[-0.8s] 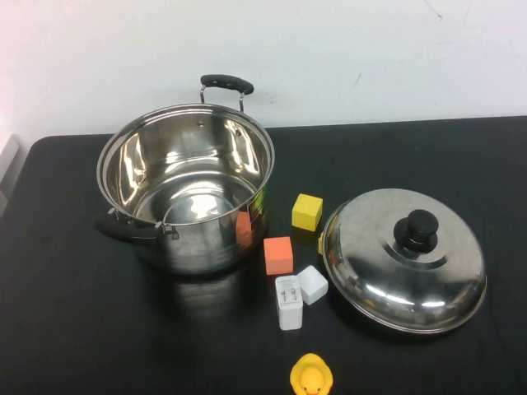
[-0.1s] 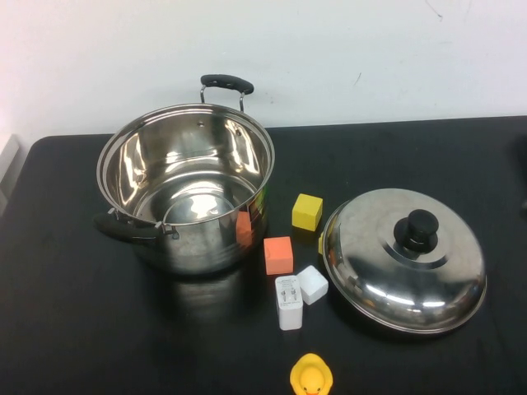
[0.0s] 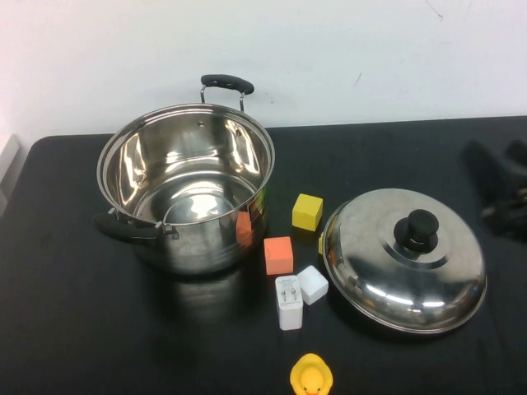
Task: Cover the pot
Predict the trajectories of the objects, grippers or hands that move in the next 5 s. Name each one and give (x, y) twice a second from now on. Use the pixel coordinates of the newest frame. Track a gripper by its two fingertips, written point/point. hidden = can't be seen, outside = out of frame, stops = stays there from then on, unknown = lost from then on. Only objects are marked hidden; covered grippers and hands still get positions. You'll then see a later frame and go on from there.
steel lid with black knob: (404, 261) (404, 261) (404, 261) (404, 261) (418, 229) (328, 187) (211, 145) (198, 150) (186, 156) stops
robot's right gripper: (472, 151)/(512, 150) (412, 220)/(459, 213) (404, 227)/(450, 222) (410, 230)/(437, 227) (430, 176)/(460, 173) (357, 135)/(388, 123) (193, 104)/(220, 91) (162, 118)/(187, 106) (161, 121)/(185, 108) (156, 123)/(191, 106) (241, 78)/(243, 77)

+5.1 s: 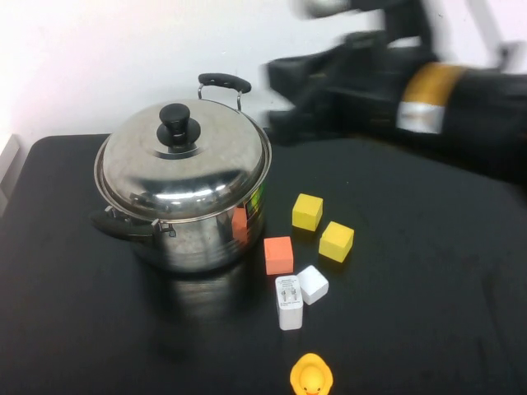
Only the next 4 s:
robot's right gripper: (274, 75)/(275, 74) outside outside outside outside outside stops

